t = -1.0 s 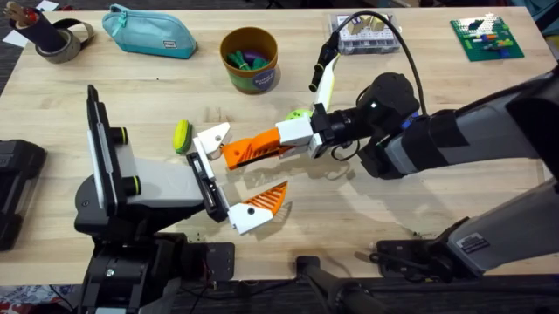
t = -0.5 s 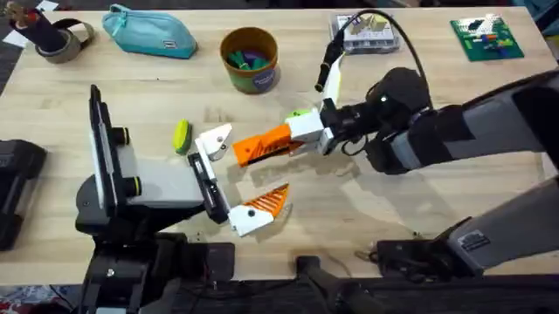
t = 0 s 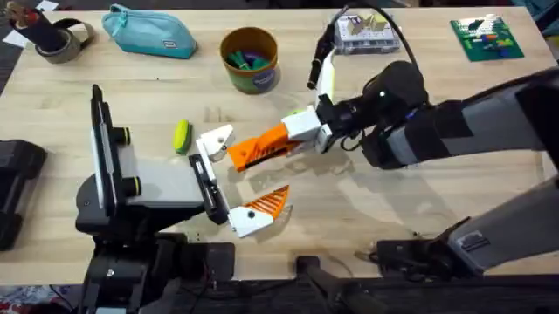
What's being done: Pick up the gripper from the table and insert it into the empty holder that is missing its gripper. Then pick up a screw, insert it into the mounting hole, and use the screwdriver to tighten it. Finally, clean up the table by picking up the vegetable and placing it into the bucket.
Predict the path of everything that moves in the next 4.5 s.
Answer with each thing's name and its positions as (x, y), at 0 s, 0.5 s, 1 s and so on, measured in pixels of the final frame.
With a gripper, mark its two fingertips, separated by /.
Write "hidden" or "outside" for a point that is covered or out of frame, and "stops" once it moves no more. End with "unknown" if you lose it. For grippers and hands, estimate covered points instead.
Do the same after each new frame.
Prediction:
orange gripper finger: (254, 152) (252, 151) (250, 151) (249, 150) (249, 149) (243, 146) (240, 142) stops
robot's right gripper: (262, 148)/(262, 148) (260, 146)/(260, 146) (259, 145)/(259, 145) (256, 145)/(256, 145) (255, 144)/(255, 144) (247, 140)/(247, 140) (238, 133)/(238, 133) stops

